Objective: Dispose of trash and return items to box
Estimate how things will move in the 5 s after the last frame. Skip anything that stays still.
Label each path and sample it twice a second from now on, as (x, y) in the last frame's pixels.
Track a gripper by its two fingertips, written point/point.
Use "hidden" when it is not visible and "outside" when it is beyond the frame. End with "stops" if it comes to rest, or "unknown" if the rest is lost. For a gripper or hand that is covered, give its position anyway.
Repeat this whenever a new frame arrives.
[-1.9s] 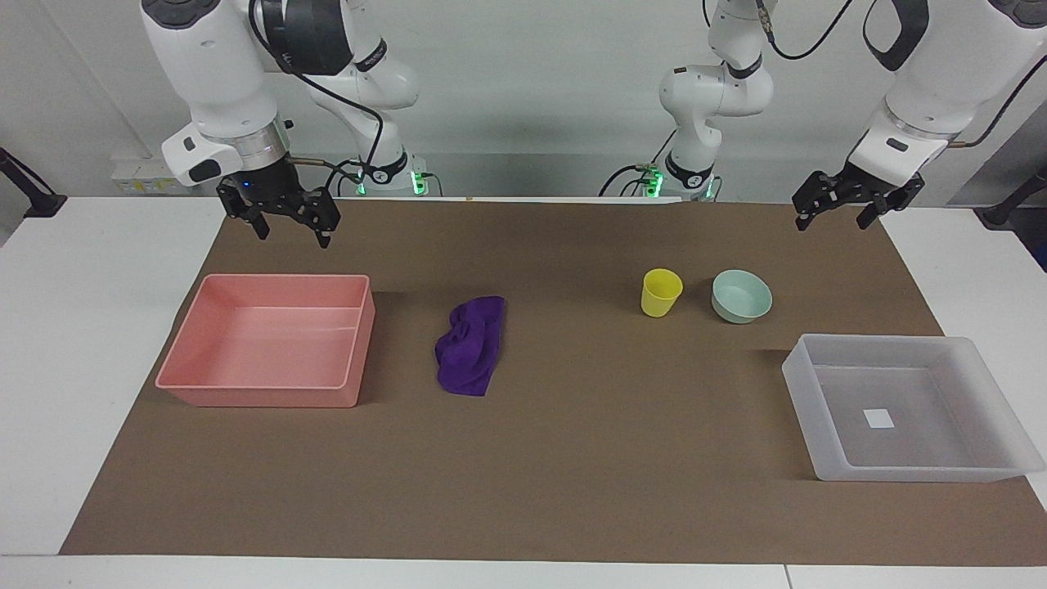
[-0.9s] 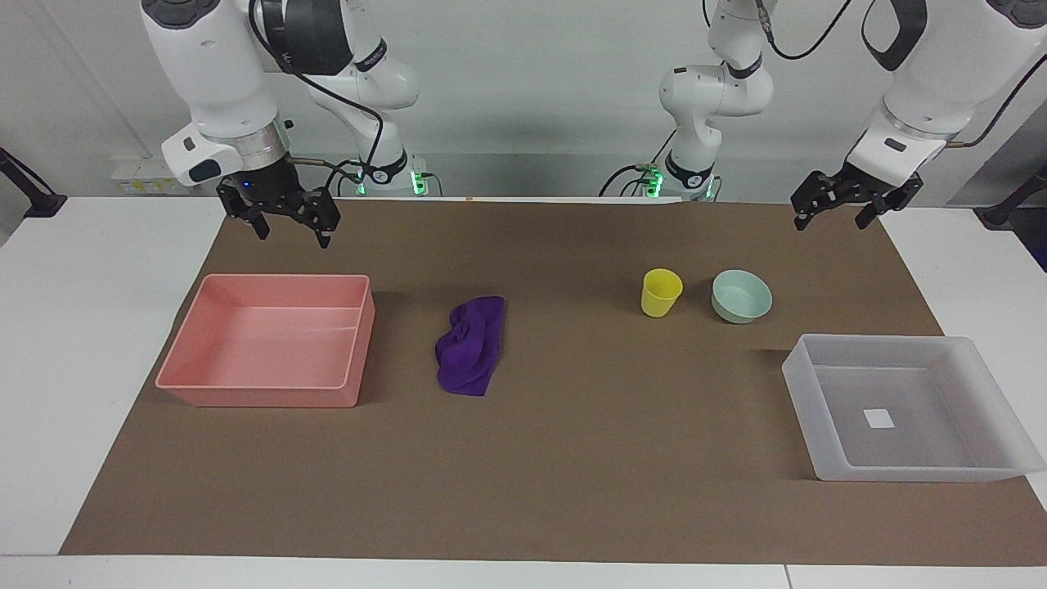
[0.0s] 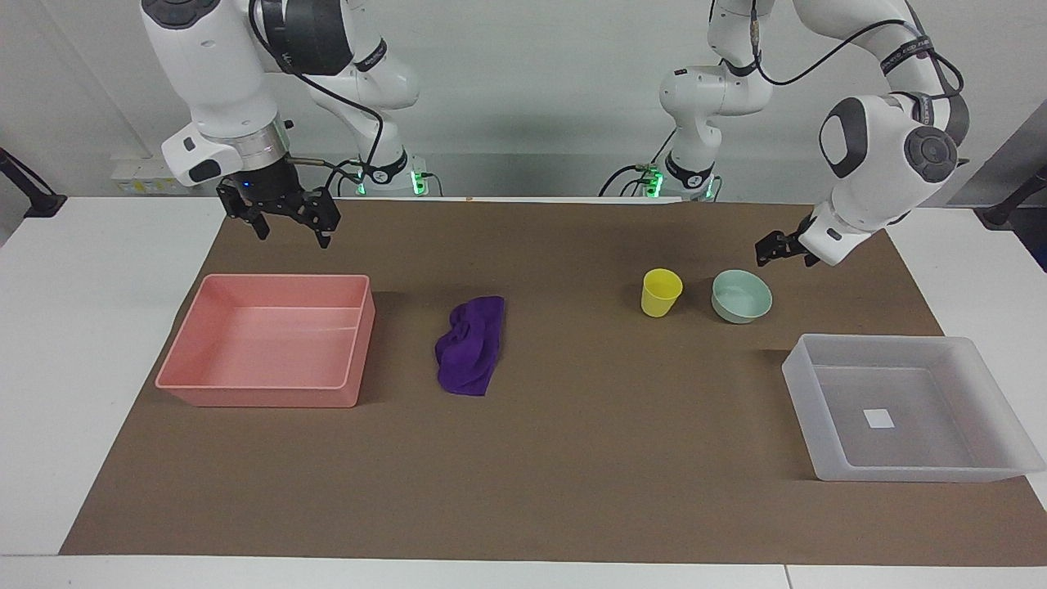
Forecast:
pale green bowl: (741, 296) (741, 296) (736, 296) (759, 275) (796, 262) (863, 308) (898, 393) (876, 400) stops
purple cloth: (469, 345) (469, 345) (469, 345) (469, 345) (469, 345) (469, 345) (469, 345) (469, 347) (451, 341) (375, 311) (300, 309)
robot's left gripper: (760, 261)/(805, 261) (748, 283)/(788, 283) (741, 292)/(756, 291) (755, 287)/(757, 287) (840, 259)/(842, 259) (936, 340)/(937, 339) (918, 387)/(920, 387) (893, 396)/(910, 390) (879, 382)/(917, 367) (753, 298)/(799, 291) (675, 274)/(717, 273)
robot's right gripper: (267, 236)/(324, 244) (267, 235)/(324, 244) (271, 244)/(327, 252) (333, 281)/(386, 284) (395, 313)/(443, 316) (425, 333)/(472, 335) (448, 336)/(491, 337) (455, 339)/(480, 340) (447, 324)/(449, 324) (369, 290)/(372, 291) (296, 290)/(298, 291)

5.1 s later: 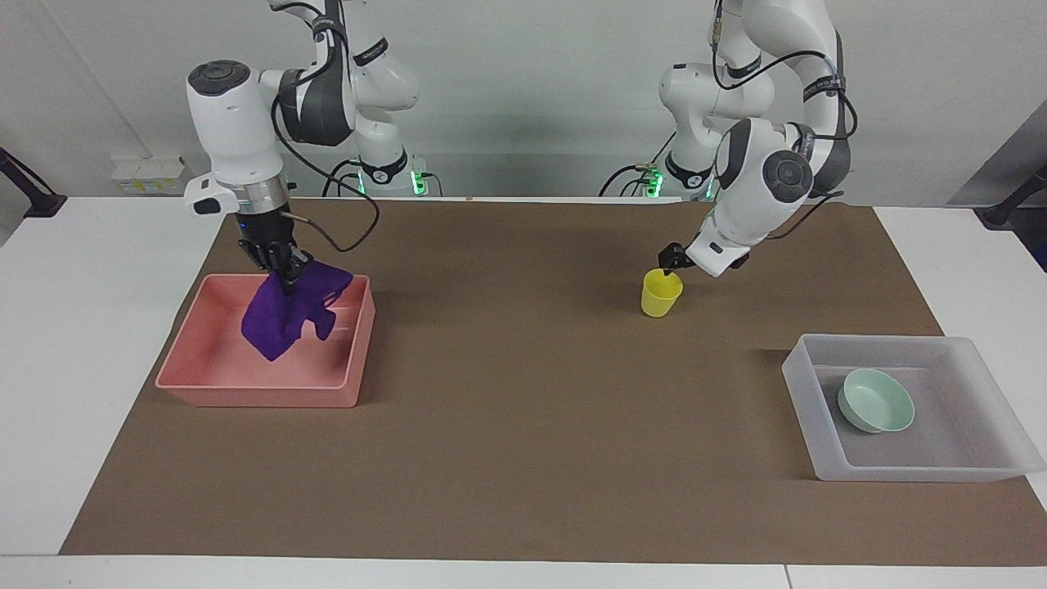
yellow cup: (661, 291) (661, 292) (662, 288) (673, 282) (742, 276) (848, 294) (901, 348) (874, 385) (871, 392) stops
purple cloth: (291, 309) (292, 323) (312, 347) stops
robot's left gripper: (669, 274)/(711, 273) (664, 290)/(693, 289) (676, 292)/(678, 292) (690, 279)/(692, 279) (772, 276)/(774, 275) (895, 299)/(897, 299) (911, 366)/(914, 365) (887, 383)/(890, 382) (885, 386)/(903, 380) (908, 375)/(953, 361) (872, 324)/(925, 315)
robot's right gripper: (289, 291)/(291, 292) (272, 295)/(286, 302) (236, 269)/(280, 286) (224, 222)/(279, 236) (226, 225)/(282, 238) (219, 226)/(277, 236) (225, 222)/(283, 231) (225, 221)/(283, 230) (230, 221)/(288, 230) (242, 220)/(299, 227) (243, 220)/(299, 227)

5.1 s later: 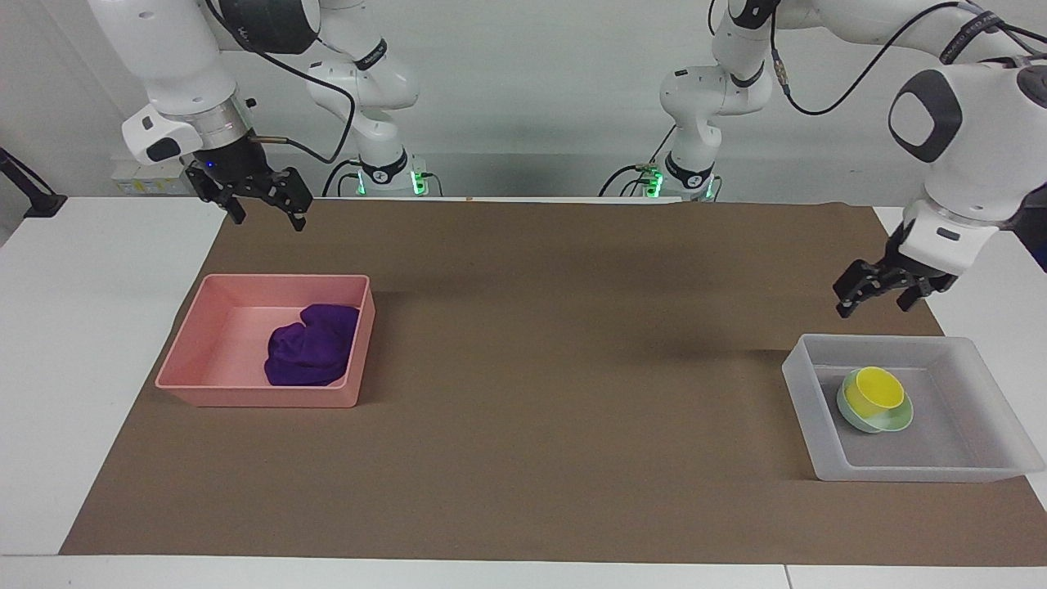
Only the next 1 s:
robot's left gripper: (848, 313)/(904, 306) (805, 219)/(863, 213) (820, 197)/(874, 192)

